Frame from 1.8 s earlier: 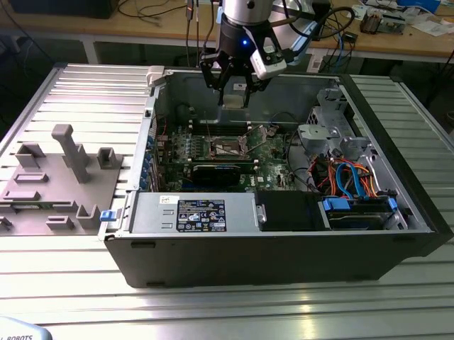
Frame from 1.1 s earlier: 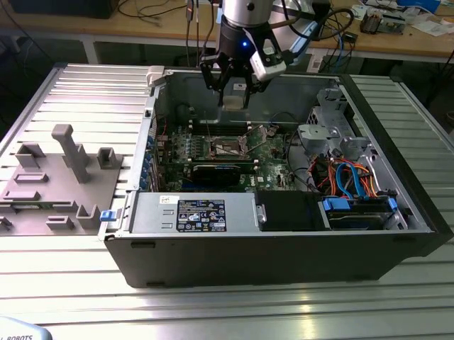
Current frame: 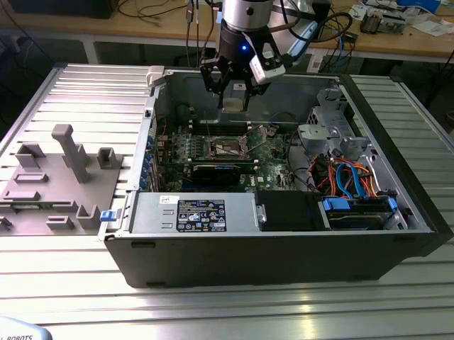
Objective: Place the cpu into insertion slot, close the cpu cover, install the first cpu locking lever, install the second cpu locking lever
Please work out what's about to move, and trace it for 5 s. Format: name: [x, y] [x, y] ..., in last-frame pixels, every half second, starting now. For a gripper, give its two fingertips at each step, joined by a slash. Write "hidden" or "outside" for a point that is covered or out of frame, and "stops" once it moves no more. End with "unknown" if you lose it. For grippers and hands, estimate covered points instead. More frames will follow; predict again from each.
silver square CPU: [233, 105] [233, 106] [233, 106] [233, 107] [233, 107] [233, 107] [233, 107] [233, 109] [233, 111] stops
gripper: [243, 108]/[222, 106] [243, 108]/[222, 107] [243, 108]/[222, 107] [243, 109]/[222, 108] [243, 110]/[222, 108] [243, 110]/[222, 109] [243, 110]/[222, 109] [243, 111]/[222, 110] [243, 113]/[222, 112] [244, 118]/[222, 117] [244, 120]/[222, 119]

